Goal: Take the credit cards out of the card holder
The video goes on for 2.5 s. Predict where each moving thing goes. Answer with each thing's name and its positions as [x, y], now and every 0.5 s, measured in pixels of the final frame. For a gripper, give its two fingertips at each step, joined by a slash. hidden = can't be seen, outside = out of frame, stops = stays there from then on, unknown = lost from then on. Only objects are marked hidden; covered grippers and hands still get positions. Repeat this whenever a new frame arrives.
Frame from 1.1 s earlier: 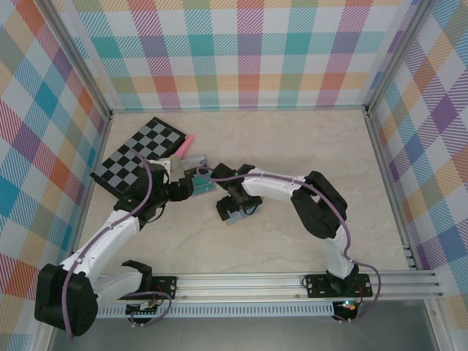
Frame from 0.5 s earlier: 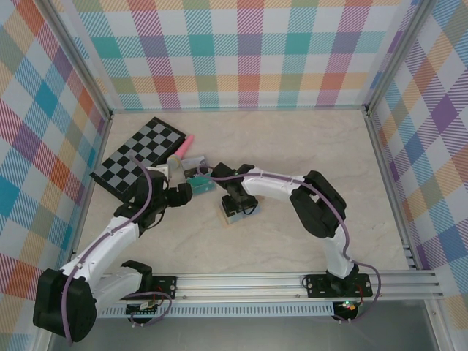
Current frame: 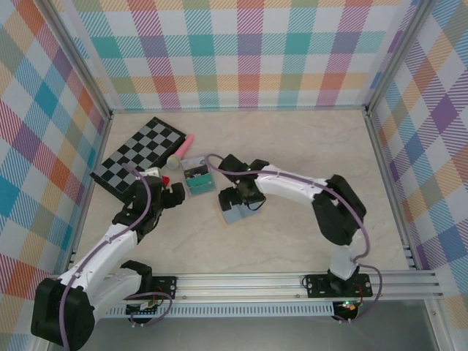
left gripper: [186, 191]/[187, 195] [171, 178]/[173, 182] [162, 184]/[166, 186] [170, 179]/[173, 182] [174, 178]/[177, 181] [174, 177]/[177, 180]
right gripper: [222, 206]/[220, 200] [260, 167]/[260, 162] [312, 187]/[313, 181] [305, 181]/[306, 175] [301, 181]/[302, 176] [301, 181]/[301, 176]

